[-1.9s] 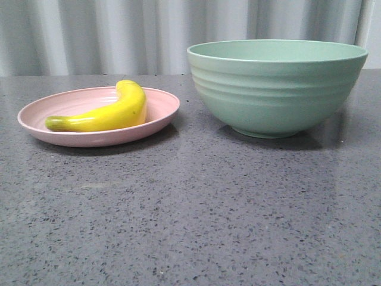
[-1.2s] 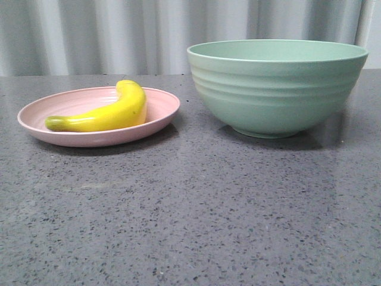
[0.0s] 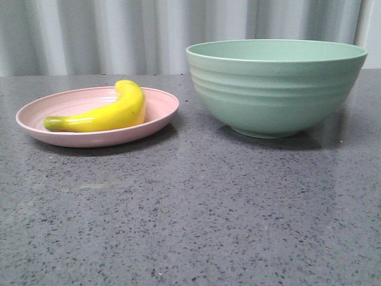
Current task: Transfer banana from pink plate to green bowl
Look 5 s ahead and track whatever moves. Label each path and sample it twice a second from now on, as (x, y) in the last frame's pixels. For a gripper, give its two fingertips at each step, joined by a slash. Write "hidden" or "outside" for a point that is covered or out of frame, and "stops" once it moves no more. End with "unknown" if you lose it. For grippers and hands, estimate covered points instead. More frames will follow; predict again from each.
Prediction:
left gripper: outside outside outside outside outside outside outside outside outside (43, 42)/(92, 37) (75, 88)/(122, 90)

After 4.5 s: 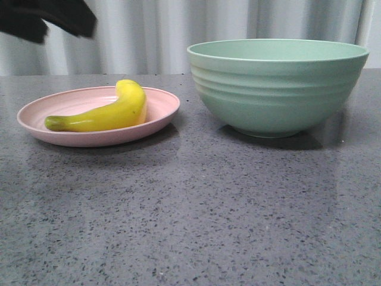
yellow banana: (108, 114) (108, 114) (110, 103) (116, 77) (121, 50) (150, 35) (157, 33) (159, 32) (178, 36) (232, 55) (288, 74)
left gripper: (43, 42)/(92, 37) (75, 88)/(122, 90) (97, 105)/(144, 113) (105, 81)/(151, 90) (112, 56)/(159, 67) (142, 43)/(191, 57) (149, 42)/(199, 57) (152, 40)/(203, 55) (148, 33)/(209, 46) (129, 16)/(186, 28) (110, 0)/(161, 10)
right gripper: outside outside outside outside outside outside (223, 20)/(220, 0) (223, 25)/(218, 0) (235, 22)/(229, 0) (272, 16)/(260, 0) (310, 11)/(292, 0)

